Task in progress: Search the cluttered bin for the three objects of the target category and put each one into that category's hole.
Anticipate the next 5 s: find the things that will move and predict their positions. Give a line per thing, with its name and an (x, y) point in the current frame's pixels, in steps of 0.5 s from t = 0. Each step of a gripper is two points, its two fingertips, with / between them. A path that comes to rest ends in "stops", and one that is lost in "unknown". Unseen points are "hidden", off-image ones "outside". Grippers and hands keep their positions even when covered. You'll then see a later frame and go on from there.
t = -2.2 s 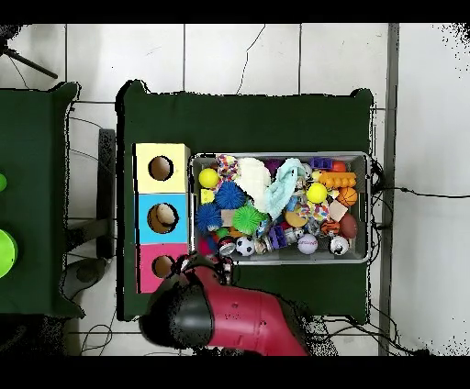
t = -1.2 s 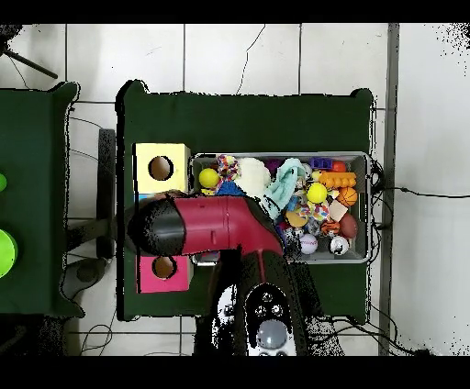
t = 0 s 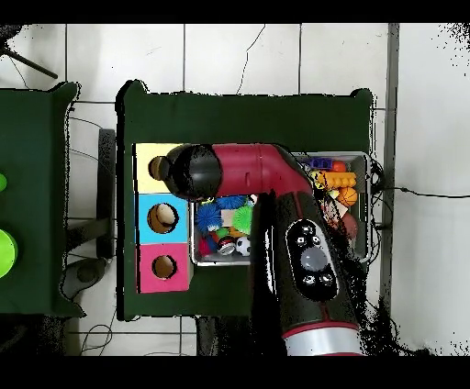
gripper: (196, 163)/(212, 160) (237, 163)/(254, 163) (254, 182)/(270, 182) (247, 207)/(263, 207) (239, 222)/(255, 222) (243, 221)/(258, 220) (255, 210)/(270, 210) (257, 199)/(272, 199) (259, 204)/(274, 203) (271, 212)/(287, 212) (283, 219)/(299, 219)

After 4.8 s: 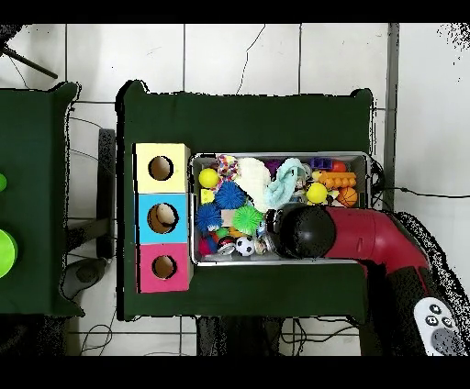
gripper: (281, 217)/(298, 217) (277, 230)/(293, 230) (259, 240)/(275, 239) (242, 239)/(258, 237) (239, 236)/(253, 234) (246, 221)/(261, 220) (260, 206)/(274, 206) (260, 208)/(274, 208) (255, 215)/(270, 215) (252, 214)/(267, 213) (251, 217)/(265, 216)

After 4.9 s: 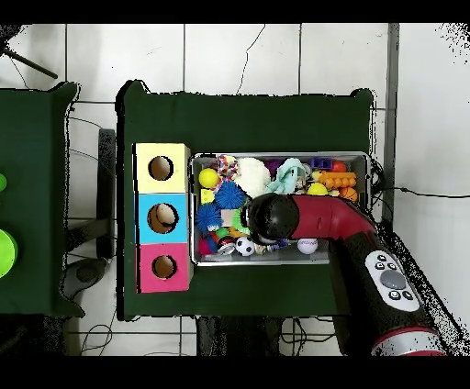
gripper: (251, 215)/(266, 214) (254, 220)/(268, 220) (267, 220)/(281, 220) (273, 222)/(287, 222) (280, 222)/(284, 222) (277, 222)/(281, 222) (257, 221)/(261, 221) (243, 218)/(247, 218) (231, 220)/(235, 219) (222, 220)/(227, 219) (212, 215)/(217, 214)

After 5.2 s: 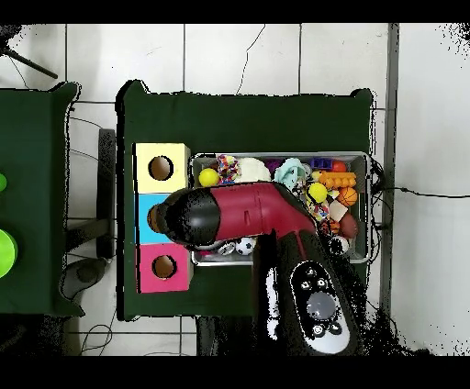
gripper: (205, 216)/(210, 215) (184, 220)/(188, 219) (160, 225)/(165, 224) (155, 223)/(159, 222) (160, 214)/(160, 214) (161, 212)/(161, 212) (159, 200)/(159, 200) (159, 199)/(159, 199) (140, 227)/(140, 227) (151, 251)/(151, 251) (163, 260)/(163, 260)

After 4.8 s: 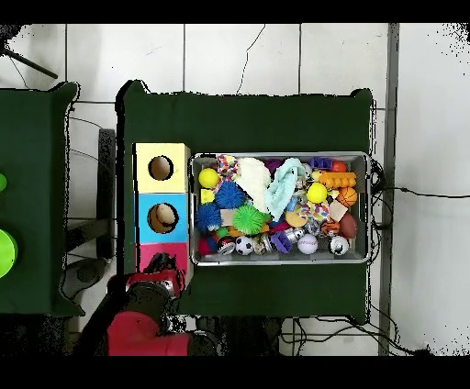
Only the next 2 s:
gripper: (163, 253)/(163, 253) (162, 274)/(162, 274) (165, 281)/(165, 281) (149, 281)/(149, 281) (122, 294)/(122, 294)

